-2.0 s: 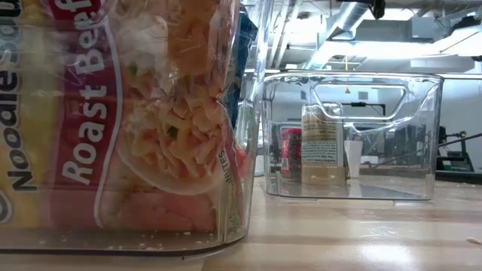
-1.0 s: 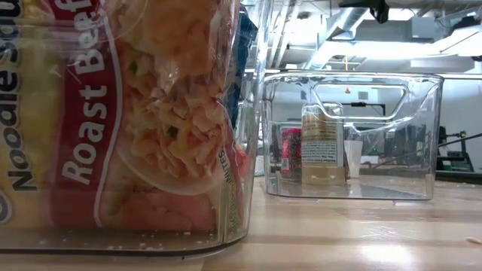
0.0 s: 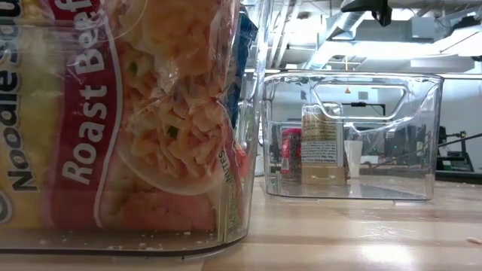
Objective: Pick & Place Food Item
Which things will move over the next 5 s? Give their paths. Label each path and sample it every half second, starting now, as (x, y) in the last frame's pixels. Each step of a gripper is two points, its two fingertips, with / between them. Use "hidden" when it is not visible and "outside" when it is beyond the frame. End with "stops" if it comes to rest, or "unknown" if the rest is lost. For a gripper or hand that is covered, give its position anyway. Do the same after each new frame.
robot's left gripper: (202, 167)/(221, 166) (207, 166)/(220, 165) (233, 116)/(242, 108) (256, 35)/(255, 16) (261, 16)/outside (260, 2)/outside outside outside outside stops
robot's right gripper: (340, 3)/(341, 13) (340, 3)/(341, 13) outside/(339, 9) outside outside outside outside outside outside outside outside

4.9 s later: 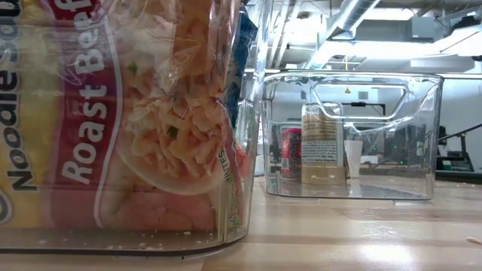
small glass spice jar with cork lid: hidden hidden (290, 17) (323, 39) (344, 42) (345, 57) (334, 86) (322, 115) (320, 147) (315, 153) (301, 161)
robot's left gripper: outside (260, 16)/outside (227, 35)/(227, 8) (197, 16)/outside (191, 11)/outside (193, 9)/outside outside outside outside stops
robot's right gripper: outside outside (296, 6)/(289, 19) (332, 37)/(326, 52) (338, 26)/(338, 45) (350, 40)/(359, 56) (357, 53)/(373, 68) (314, 95)/(333, 107) (320, 140)/(339, 144) (302, 136)/(322, 142) (283, 127)/(308, 138)

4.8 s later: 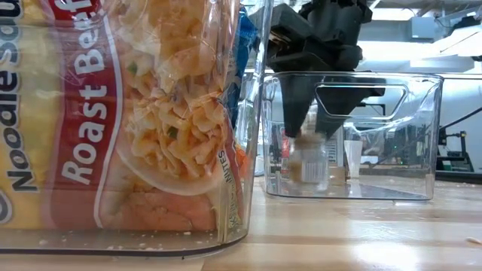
small glass spice jar with cork lid: (309, 159) (290, 163) stops
robot's left gripper: outside outside outside outside outside (232, 39)/(243, 25) (178, 109)/(195, 100) (167, 147)/(186, 135) (175, 159)/(188, 149) (186, 167)/(198, 157) (188, 167)/(198, 159)
robot's right gripper: (294, 134)/(319, 142) (288, 111)/(313, 122) (326, 31)/(347, 44) outside outside/(359, 8) (344, 6)/(357, 14) (351, 7)/(363, 14) (350, 7)/(361, 15) (350, 7)/(361, 15) (350, 11)/(362, 18) (352, 15)/(363, 21)

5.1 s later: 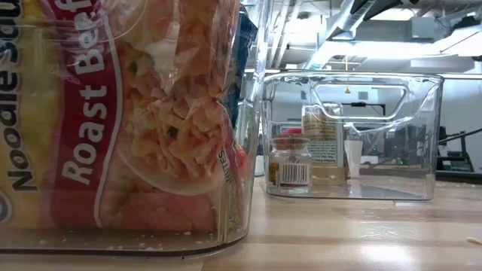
iridescent metal spoon: hidden hidden hidden hidden (277, 83) (270, 57) (268, 50) (268, 51) (263, 61) (252, 95) (291, 112)
robot's left gripper: (187, 168)/(196, 161) (193, 163)/(193, 163) (197, 147)/(197, 147) (204, 119)/(204, 119) (210, 65)/(210, 65) (210, 52)/(210, 52) (210, 52)/(210, 52) (210, 52)/(210, 51) (209, 60)/(211, 55) (204, 73)/(210, 61) (202, 74)/(208, 63)
robot's right gripper: (352, 15)/(363, 21) (352, 16)/(363, 22) (348, 14)/(359, 21) (333, 13)/(340, 21) (310, 30)/(310, 43) (285, 31)/(284, 46) (274, 48)/(274, 62) (273, 53)/(273, 54) (277, 58)/(277, 58) (301, 87)/(301, 87) (332, 105)/(332, 105)

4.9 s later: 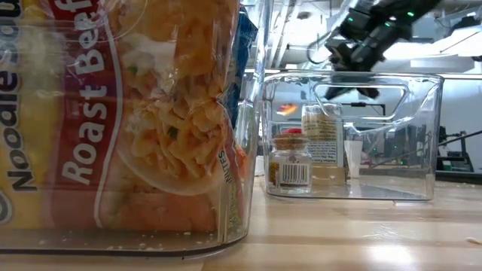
iridescent metal spoon: (285, 110) (315, 118) hidden hidden hidden hidden hidden hidden hidden hidden hidden
robot's right gripper: (326, 98)/(326, 98) (342, 123)/(342, 123) (339, 135)/(339, 135) (337, 140)/(337, 140) (339, 140)/(339, 140) (339, 140)/(339, 140) (335, 138)/(341, 142) (331, 131)/(340, 138) (340, 140)/(341, 141) (345, 143)/(345, 143) (342, 151)/(342, 151)

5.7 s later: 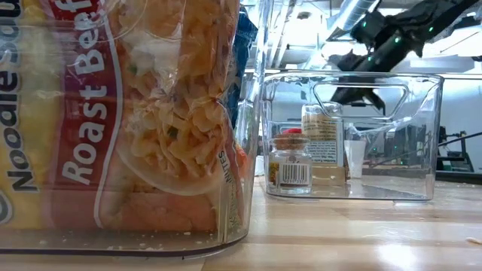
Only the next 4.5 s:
robot's left gripper: (202, 75)/(208, 63) (202, 75)/(208, 63) (203, 71)/(209, 60) (218, 40)/(225, 33) (248, 96)/(260, 90) (244, 134)/(262, 129) (240, 139)/(261, 132) (239, 135)/(263, 129) (243, 159)/(268, 153) (260, 125)/(285, 113)
robot's right gripper: (329, 110)/(329, 110) (329, 77)/(336, 86) (332, 73)/(342, 86) (331, 73)/(341, 85) (332, 69)/(342, 83) (335, 68)/(345, 82) (336, 69)/(345, 83) (336, 69)/(346, 83) (340, 70)/(350, 85) (341, 68)/(350, 83)

